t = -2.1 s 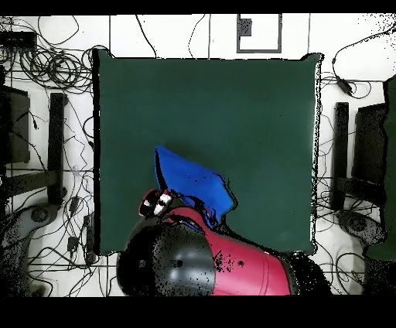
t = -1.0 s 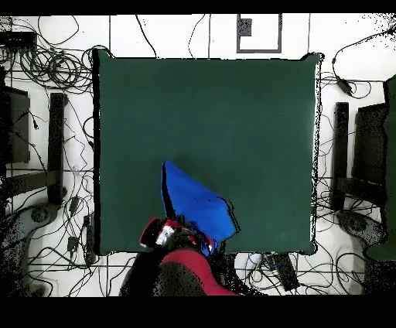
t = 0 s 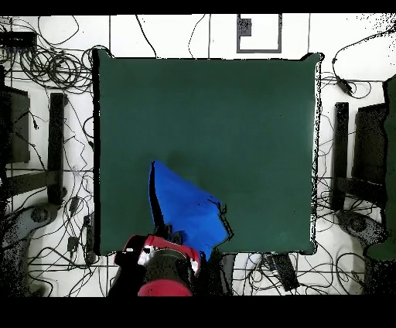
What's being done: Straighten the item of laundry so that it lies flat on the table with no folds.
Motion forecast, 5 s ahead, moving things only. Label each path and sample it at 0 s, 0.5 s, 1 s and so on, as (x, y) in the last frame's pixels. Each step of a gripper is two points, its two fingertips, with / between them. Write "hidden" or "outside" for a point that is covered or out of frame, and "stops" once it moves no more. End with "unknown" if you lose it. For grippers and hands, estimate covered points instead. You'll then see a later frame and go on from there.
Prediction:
blue shirt: (188, 212) (184, 210) (186, 207) (184, 206) (181, 205) (179, 204) (176, 204) (172, 203) (165, 202) (168, 200) (177, 195)
gripper: (175, 225)/(175, 225) (171, 225)/(171, 225) (173, 221)/(173, 221) (172, 218)/(172, 218) (167, 216)/(167, 216) (169, 217)/(169, 217) (167, 215)/(167, 215) (159, 215)/(159, 215) (154, 214)/(154, 214) (149, 212)/(149, 212) (172, 214)/(172, 214)

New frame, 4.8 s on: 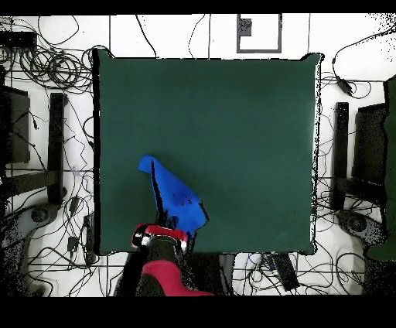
blue shirt: (175, 197) (180, 193) (182, 194) (185, 194) (187, 191) (189, 185) (188, 181) (189, 178) (189, 177) stops
gripper: (168, 210)/(168, 210) (172, 219)/(172, 219) (175, 227)/(175, 227) (191, 220)/(191, 220) (200, 214)/(200, 214) (205, 200)/(205, 200) (203, 190)/(203, 190) (204, 186)/(204, 186) (205, 185)/(205, 185) (206, 181)/(206, 181) (207, 175)/(207, 175)

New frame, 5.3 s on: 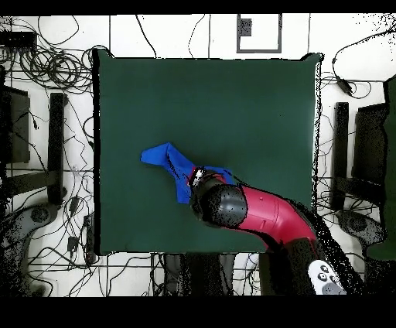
blue shirt: (191, 174) (191, 173) (192, 172) (193, 171) (194, 171) (195, 170) (196, 169) (198, 166) (200, 164) stops
gripper: (207, 173)/(207, 173) (209, 169)/(209, 169) (211, 165)/(211, 165) (214, 161)/(214, 161) (221, 160)/(221, 160) (223, 159)/(223, 159) (224, 157)/(224, 157) (226, 154)/(226, 154) (229, 150)/(229, 150) stops

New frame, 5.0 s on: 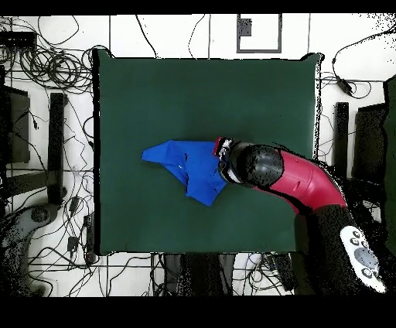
blue shirt: (201, 164) (201, 164) (202, 164) (202, 163) (203, 161) (205, 157) stops
gripper: (230, 148)/(230, 148) (229, 147)/(229, 147) (229, 147)/(229, 147) (228, 146)/(228, 146) (229, 143)/(230, 144) (225, 138)/(237, 144) (226, 136)/(238, 142) (222, 130)/(235, 135) (208, 126)/(222, 130) (211, 130)/(225, 134) (217, 138)/(231, 143)

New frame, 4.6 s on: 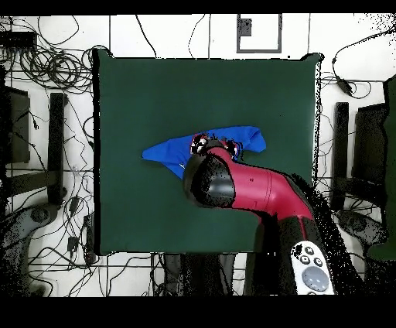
gripper: (213, 133)/(227, 137) (217, 140)/(231, 144) (215, 143)/(229, 147) (214, 143)/(228, 147) (210, 148)/(224, 151) (201, 156)/(214, 160) (199, 163)/(212, 166) (200, 161)/(212, 165) (193, 161)/(205, 165) (190, 160)/(202, 164) (192, 157)/(204, 160)

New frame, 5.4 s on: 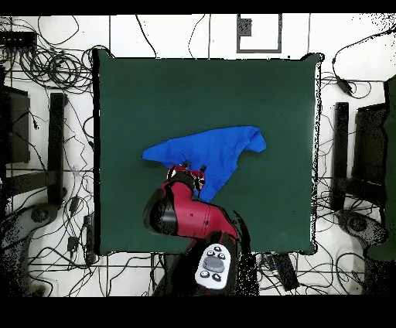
gripper: (193, 160)/(205, 163) (193, 165)/(205, 169) (194, 168)/(205, 172) (194, 169)/(206, 173) (195, 169)/(207, 172) (197, 170)/(208, 173) (199, 170)/(210, 173) (199, 167)/(210, 172) (195, 167)/(206, 172) (195, 169)/(206, 174) (196, 171)/(207, 176)

